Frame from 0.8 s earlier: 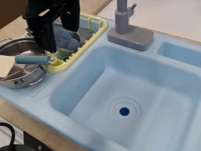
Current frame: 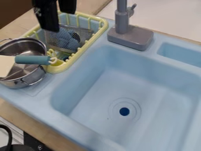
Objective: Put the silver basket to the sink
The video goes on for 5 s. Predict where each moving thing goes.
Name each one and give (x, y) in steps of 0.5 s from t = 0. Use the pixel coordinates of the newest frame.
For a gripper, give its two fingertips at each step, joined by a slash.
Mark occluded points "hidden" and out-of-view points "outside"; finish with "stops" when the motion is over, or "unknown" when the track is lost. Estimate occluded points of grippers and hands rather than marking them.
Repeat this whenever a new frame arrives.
silver mesh basket: (68, 38) (67, 38) (67, 37) (67, 37) (67, 36) (67, 32) (59, 26) (51, 18) (59, 12) (76, 18) (94, 24)
blue plush doll: (67, 39) (67, 39) (67, 39) (67, 39) (67, 39) (69, 35) (62, 30) (54, 24) (61, 19) (76, 26) (91, 33)
black robot gripper: (55, 31)/(71, 13) (58, 32)/(69, 18) (61, 33)/(66, 23) (64, 34)/(65, 27) (68, 36)/(69, 29) (75, 36)/(76, 29) (68, 32)/(69, 25) (58, 26)/(60, 20) (62, 22)/(64, 15) (76, 30)/(78, 24) (89, 38)/(91, 32)

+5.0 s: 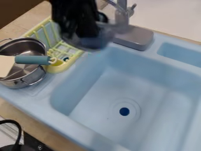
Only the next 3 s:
silver mesh basket: (94, 24) (126, 55) (127, 82) (133, 91) (128, 81) (117, 85) (111, 93)
blue plush doll: (91, 33) (122, 67) (123, 94) (129, 101) (125, 90) (117, 92) (112, 99)
black robot gripper: (89, 38)/(91, 32) (120, 80)/(122, 72) (120, 111)/(122, 104) (123, 117)/(126, 109) (124, 109)/(127, 101) (114, 115)/(118, 105) (99, 122)/(107, 100)

